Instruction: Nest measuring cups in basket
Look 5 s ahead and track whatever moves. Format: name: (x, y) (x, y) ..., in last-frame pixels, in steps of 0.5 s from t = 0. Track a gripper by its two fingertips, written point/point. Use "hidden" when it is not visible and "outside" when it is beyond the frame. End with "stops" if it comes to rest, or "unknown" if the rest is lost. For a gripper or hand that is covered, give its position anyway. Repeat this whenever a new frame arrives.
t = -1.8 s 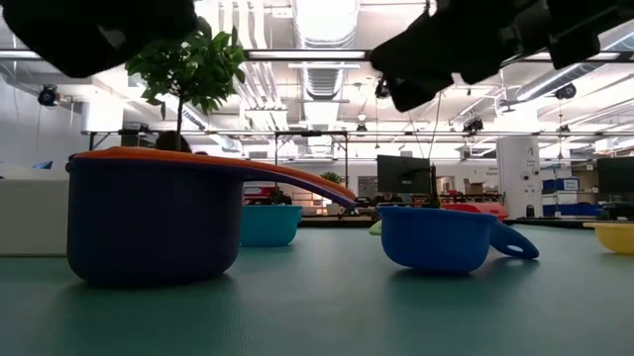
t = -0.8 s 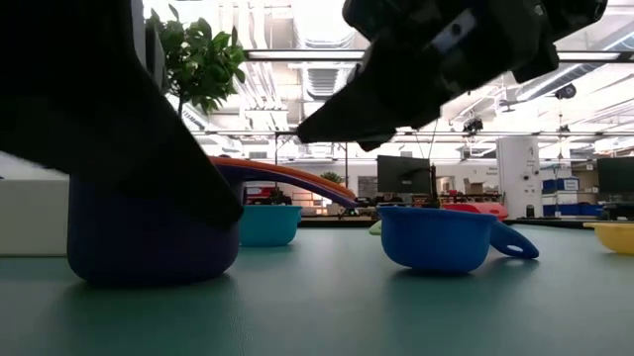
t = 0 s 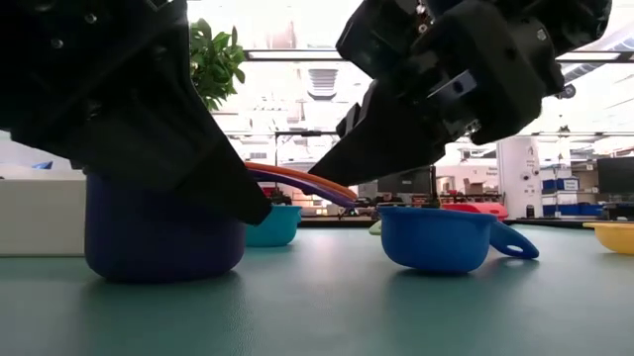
purple measuring cup: (173, 219) (179, 219) (185, 219) stops
orange measuring cup: (181, 199) (187, 200) (192, 202) stops
red measuring cup: (464, 220) (464, 220) (464, 220) (464, 220) (464, 220) (464, 220) (464, 220) (464, 220) (463, 215) (461, 204) (417, 171)
robot's left gripper: (266, 214)/(266, 214) (276, 211)/(276, 211) (250, 129)/(250, 129) outside outside outside outside outside stops
robot's right gripper: (302, 186)/(302, 186) (313, 180)/(313, 180) (338, 136)/(338, 136) (404, 24)/(404, 24) (414, 32)/(414, 32) (476, 160)/(476, 160) (459, 180)/(460, 181) (446, 195)/(462, 195) (452, 214)/(461, 213) (456, 212)/(456, 212) (391, 138)/(391, 138)

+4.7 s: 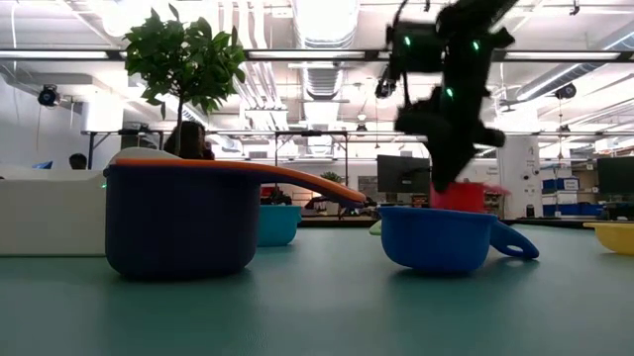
red measuring cup: (461, 200) (388, 152) (315, 104) (276, 78) (250, 66) (228, 92) (215, 131) (202, 169) (196, 184) stops
robot's right gripper: (443, 192)/(443, 191) (360, 94)/(360, 94) (293, 61)/(293, 61) (256, 31)/(256, 31) (216, 6)/(216, 6) (208, 50)/(208, 51) (208, 68)/(209, 71) (204, 62)/(211, 76) (283, 124)/(283, 125) (297, 179)/(297, 179) (289, 182)/(289, 182)

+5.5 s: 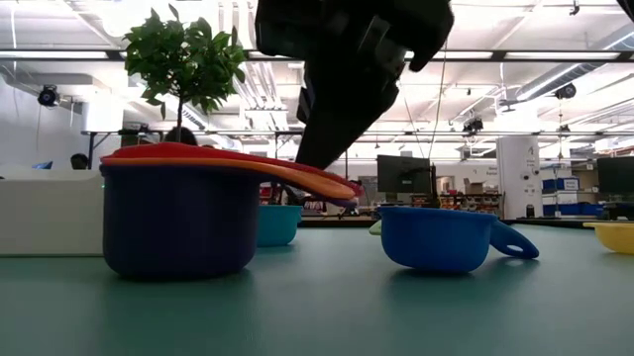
robot's left gripper: outside outside outside (18, 25)/(18, 25) (130, 185)/(130, 185) (197, 204)/(197, 204) (200, 201)/(200, 201) (211, 201)/(211, 201) (205, 185)/(205, 185) outside outside
robot's right gripper: (297, 182)/(297, 182) (308, 176)/(308, 176) (374, 165)/(374, 165) (401, 203)/(401, 203) (367, 189)/(367, 189) (329, 158)/(329, 158) (348, 156)/(348, 156) (315, 157)/(315, 157) (333, 133)/(333, 133) (366, 44)/(366, 44) (372, 90)/(372, 90)

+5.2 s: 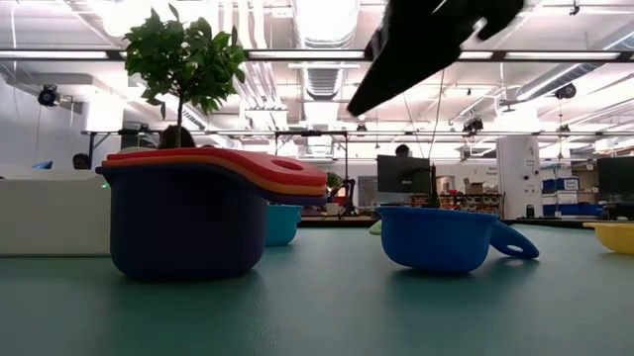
teal measuring cup: (267, 225) (267, 225) (267, 225) (267, 225) (267, 225) (269, 203) (271, 176) (258, 94) (232, 122) (214, 129) (200, 135)
robot's right gripper: (353, 109)/(353, 109) (312, 99)/(312, 99) (283, 118)/(283, 118) (289, 168)/(288, 168) (279, 204)/(274, 197) (274, 215)/(274, 213) (263, 160)/(263, 160) (242, 51)/(242, 51) (213, 77)/(213, 77) (207, 70)/(207, 70) (201, 62)/(206, 75)

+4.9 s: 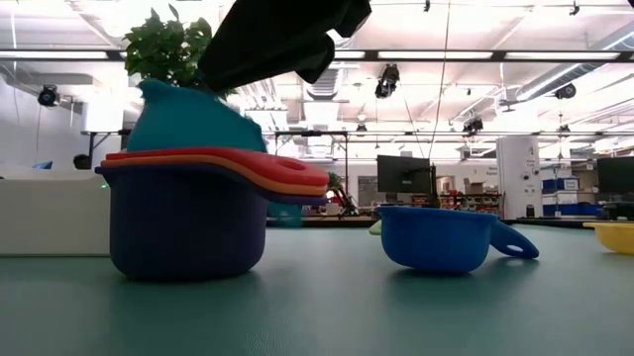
teal measuring cup: (200, 135) (198, 135) (197, 164) (196, 171) (196, 171) (197, 170) (203, 169) stops
robot's left gripper: outside outside outside outside outside outside (82, 7)/(82, 7) (42, 32)/(42, 32) (94, 188)/(94, 188) (216, 196)/(216, 196) (224, 197)/(224, 197)
robot's right gripper: (204, 66)/(208, 76) (184, 17)/(190, 32) (135, 83)/(135, 83) (177, 57)/(177, 57) (251, 136)/(251, 136) (253, 184)/(253, 184) (295, 172)/(295, 172) (324, 118)/(324, 118) (316, 169)/(316, 169) (316, 155)/(316, 155) (294, 137)/(294, 137)

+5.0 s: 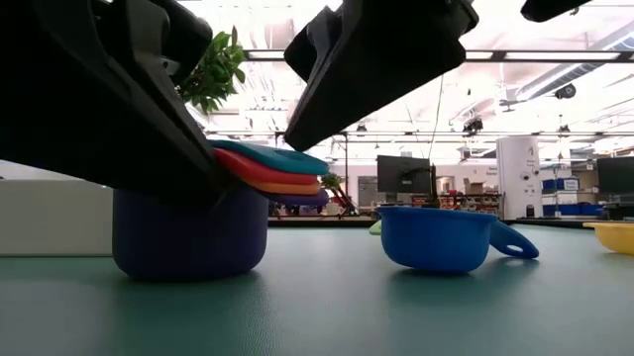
light green measuring cup: (420, 230) (420, 230) (420, 230) (420, 230) (420, 230) (420, 230) (420, 230) (420, 230) (420, 230) (425, 228) (433, 225)
robot's left gripper: (224, 197)/(224, 197) (237, 191)/(237, 191) (244, 191)/(244, 191) (243, 193)/(243, 193) (247, 191)/(247, 191) outside outside outside outside stops
robot's right gripper: (294, 137)/(294, 137) (307, 145)/(307, 145) (303, 178)/(303, 178) (296, 167)/(296, 167) (309, 174)/(309, 174) (353, 114)/(353, 114) (403, 52)/(403, 52) (393, 126)/(393, 126) (385, 170)/(402, 172) (387, 206)/(414, 205) (401, 231)/(417, 228)

